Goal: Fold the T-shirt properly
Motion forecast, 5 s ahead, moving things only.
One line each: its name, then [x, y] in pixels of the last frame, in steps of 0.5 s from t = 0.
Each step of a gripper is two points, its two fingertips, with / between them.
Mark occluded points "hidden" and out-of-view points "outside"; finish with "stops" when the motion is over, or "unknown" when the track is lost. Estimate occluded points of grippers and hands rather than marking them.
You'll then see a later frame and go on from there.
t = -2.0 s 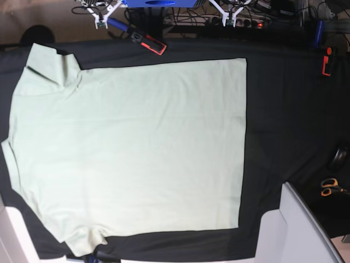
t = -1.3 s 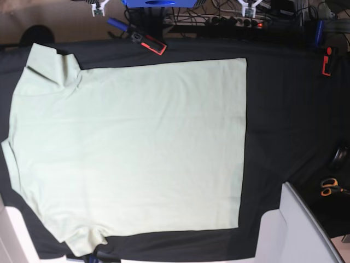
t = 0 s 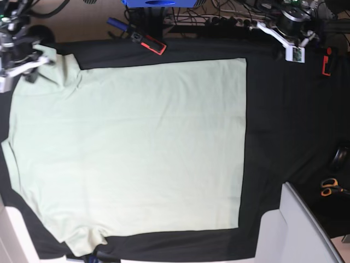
pale green T-shirt: [127, 147] [127, 147] [127, 147] [127, 147] [127, 147] [127, 147] [127, 147] [127, 147] [127, 147] [127, 147] [128, 157]
robot's left gripper: [276, 54]/[276, 54] [293, 64]/[293, 64] [293, 64]/[293, 64] [293, 63]/[293, 63] [293, 63]/[293, 63] [271, 60]/[256, 61] [267, 58]/[253, 61] [244, 63]/[230, 65] [233, 65]/[233, 65] [232, 72]/[231, 72] [238, 84]/[237, 84]
robot's right gripper: [37, 78]/[37, 78] [35, 63]/[24, 56] [33, 62]/[22, 52] [43, 67]/[32, 58] [47, 61]/[46, 60] [47, 60]/[46, 60] [47, 60]/[46, 60] [47, 60]/[46, 60] [47, 60]/[46, 60] [40, 72]/[40, 72] [24, 105]/[23, 105]

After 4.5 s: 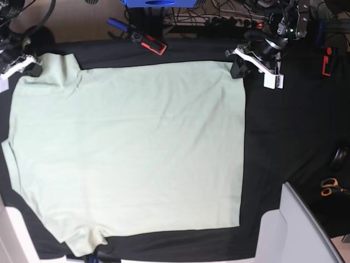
pale green T-shirt: [127, 147] [128, 157] [129, 167] [129, 171] [129, 174] [129, 176] [129, 178] [130, 180] [130, 182] stops
robot's left gripper: [232, 72]/[231, 72] [238, 84]/[237, 84] [240, 113]/[239, 113] [242, 133]/[241, 133] [242, 144]/[242, 144] [230, 151]/[229, 151] [232, 158]/[231, 158] [234, 159]/[234, 160] [236, 163]/[235, 163] [236, 165]/[236, 165] [244, 174]/[235, 175]
robot's right gripper: [40, 72]/[40, 72] [24, 105]/[23, 105] [33, 139]/[32, 139] [45, 155]/[45, 154] [51, 169]/[50, 168] [49, 180]/[48, 179] [47, 186]/[47, 186] [42, 190]/[41, 189] [37, 194]/[36, 193] [38, 190]/[38, 190] [41, 202]/[34, 197]

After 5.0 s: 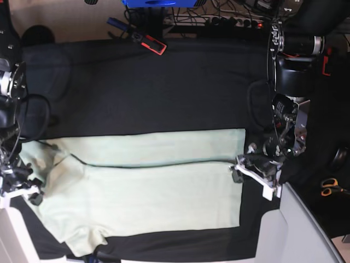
robot's left gripper: [244, 174]/[235, 175] [261, 165]/[244, 168] [256, 143]/[239, 145] [251, 137]/[245, 137] [251, 135]/[244, 136] [251, 132]/[244, 133] [251, 132]/[244, 133] [251, 132]/[244, 133] [251, 132]/[244, 133] [251, 132]/[244, 133] [253, 127]/[246, 127]
robot's right gripper: [41, 202]/[34, 197] [5, 178]/outside [13, 148]/[9, 133] [25, 159]/[13, 148] [22, 151]/[10, 140] [24, 151]/[12, 140] [22, 148]/[20, 146] [23, 149]/[23, 149] [19, 160]/[19, 160] [16, 157]/[16, 157] [22, 160]/[9, 155]

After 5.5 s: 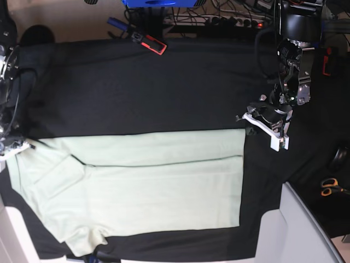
pale green T-shirt: [129, 182] [129, 182] [128, 182] [128, 182] [128, 182] [128, 182] [128, 182] [128, 182] [128, 182] [128, 181] [128, 175]
robot's left gripper: [253, 128]/[246, 129] [253, 127]/[246, 127] [252, 126]/[246, 127] [252, 124]/[246, 124] [254, 123]/[248, 124] [254, 120]/[247, 121] [249, 119]/[222, 121] [241, 124]/[220, 136] [238, 135]/[221, 151] [219, 133]/[219, 134] [226, 123]/[226, 124]
robot's right gripper: [22, 149]/[20, 148] [16, 153]/[15, 152] [12, 167]/outside [7, 147]/[3, 131] [15, 150]/[13, 133] [32, 160]/[26, 143] [29, 151]/[29, 150] [30, 150]/[29, 149] [30, 149]/[30, 148] [31, 145]/[30, 144] [30, 138]/[30, 137]

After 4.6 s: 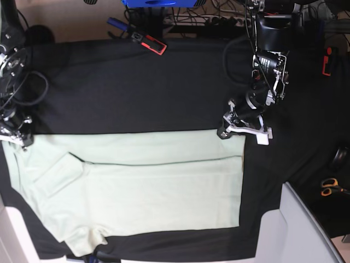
pale green T-shirt: [127, 181] [128, 173] [130, 162] [132, 143] [137, 127] [138, 123] [140, 118] [144, 116] stops
robot's left gripper: [220, 133]/[220, 134] [228, 120]/[227, 120] [233, 105]/[232, 105] [238, 84]/[238, 84] [256, 68]/[255, 68] [252, 64]/[252, 64] [258, 54]/[258, 55] [274, 53]/[264, 60] [321, 94]/[307, 103] [311, 105]/[294, 112] [310, 103]/[293, 110]
robot's right gripper: [31, 145]/[30, 144] [30, 137]/[30, 137] [29, 122]/[29, 121] [27, 96]/[27, 96] [32, 82]/[32, 82] [33, 73]/[32, 73] [34, 71]/[33, 71] [34, 74]/[25, 64] [6, 140]/outside [33, 165]/[19, 152] [51, 165]/[36, 154]

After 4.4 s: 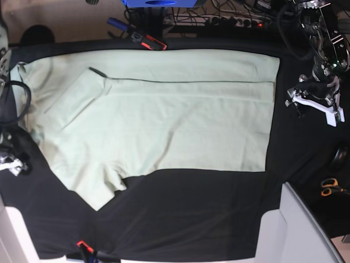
robot's left gripper: [310, 105]/[294, 112] [310, 103]/[293, 110] [310, 104]/[293, 111] [310, 103]/[293, 110] [310, 108]/[293, 115] [298, 144]/[283, 153] [282, 157]/[267, 165] [270, 159]/[254, 166] [268, 158]/[252, 165] [265, 160]/[261, 162] [262, 163]/[261, 163]
robot's right gripper: [29, 170]/[16, 158] [50, 165]/[34, 153] [59, 170]/[42, 160] [67, 169]/[50, 161] [59, 165]/[58, 165] [59, 165]/[58, 164] stops

